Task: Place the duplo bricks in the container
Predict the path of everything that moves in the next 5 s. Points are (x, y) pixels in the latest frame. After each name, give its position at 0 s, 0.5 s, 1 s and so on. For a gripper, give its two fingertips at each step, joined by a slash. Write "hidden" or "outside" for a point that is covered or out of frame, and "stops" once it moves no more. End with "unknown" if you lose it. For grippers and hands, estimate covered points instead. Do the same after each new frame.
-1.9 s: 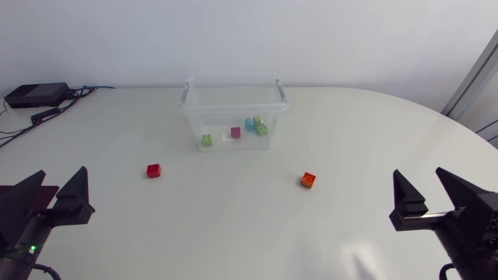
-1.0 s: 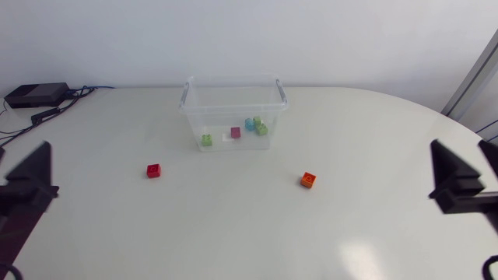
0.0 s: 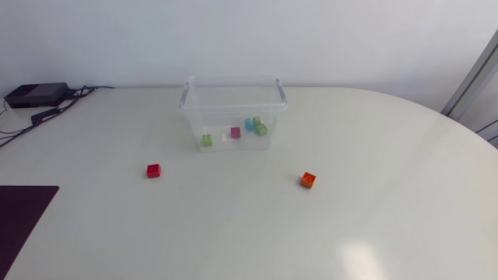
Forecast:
red duplo brick: (154, 170) (154, 170) (154, 170) (154, 170) (154, 170) (155, 168) (146, 148) (131, 115) hidden hidden hidden
orange duplo brick: (308, 180) (308, 180) (308, 180) (308, 180) (308, 180) (308, 180) (318, 162) (337, 109) (355, 10) hidden (282, 0)
robot's left gripper: outside (94, 16)/(123, 22) (135, 106)/(148, 119) (143, 156)/(146, 176) (151, 164)/(150, 185) (156, 161)/(155, 179) (161, 168)/(160, 175) (127, 100)/(127, 111) outside outside outside
robot's right gripper: outside (351, 29)/(387, 30) (335, 110)/(362, 105) (330, 184)/(345, 169) (309, 196)/(322, 176) (302, 195)/(313, 178) (304, 186)/(308, 179) (328, 124)/(334, 116) outside outside outside

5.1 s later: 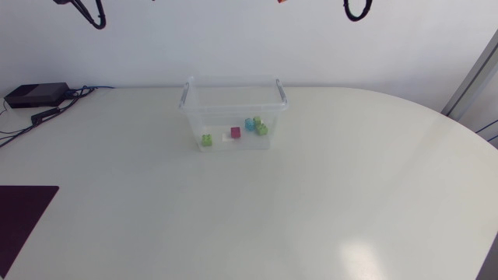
red duplo brick: hidden (200, 15) (215, 113) (219, 138) stops
orange duplo brick: (282, 0) (269, 30) (260, 121) (262, 142) stops
robot's left gripper: outside (196, 16)/(203, 20) (215, 51)/(231, 61) outside outside outside (71, 49)/(112, 55) (58, 88)/(103, 96) (52, 124)/(98, 135) (54, 151)/(101, 163) (56, 164)/(103, 175)
robot's right gripper: outside (259, 29)/(268, 26) (238, 69)/(258, 61) (257, 17)/(288, 8) (281, 38)/(311, 32) (313, 38)/(347, 32) (338, 92)/(377, 80) (373, 120)/(417, 108) (390, 147)/(437, 134) (384, 164)/(427, 150) (389, 172)/(435, 160)

